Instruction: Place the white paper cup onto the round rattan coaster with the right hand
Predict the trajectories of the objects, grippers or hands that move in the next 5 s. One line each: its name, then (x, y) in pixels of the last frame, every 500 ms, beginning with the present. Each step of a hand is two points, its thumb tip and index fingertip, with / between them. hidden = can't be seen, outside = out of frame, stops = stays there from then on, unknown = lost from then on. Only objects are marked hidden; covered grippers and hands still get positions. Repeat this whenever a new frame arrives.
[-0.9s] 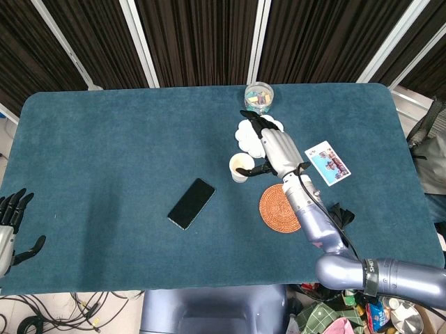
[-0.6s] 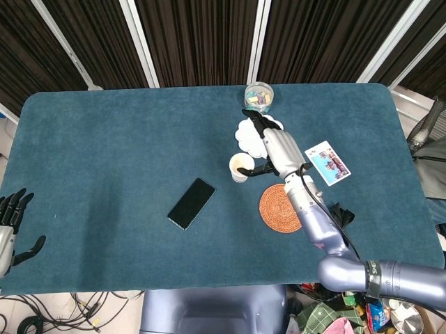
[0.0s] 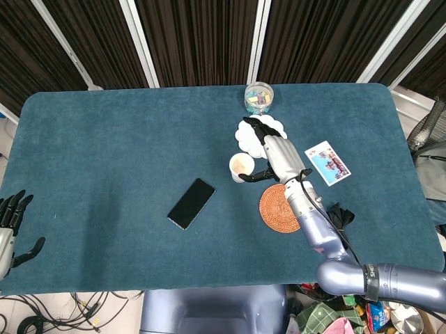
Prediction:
white paper cup: (241, 167) (241, 167) (241, 167) (241, 167) (241, 167) (241, 167) (238, 172) (238, 173) (271, 191) (285, 198) (287, 201)
right robot hand: (240, 175)/(244, 118) (251, 173)/(258, 117) (266, 192)/(276, 142) (263, 199)/(274, 157) (247, 194)/(261, 155) (233, 189)/(248, 149) (231, 182)/(240, 157) (230, 182)/(238, 155) (265, 203)/(272, 174) (277, 207)/(286, 181) (278, 213)/(286, 179)

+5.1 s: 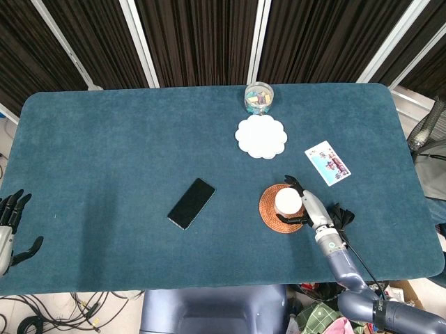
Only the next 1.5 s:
right robot hand: (277, 215)/(286, 177) (291, 208)/(298, 162) (333, 240)/(338, 191) (354, 256)/(357, 210)

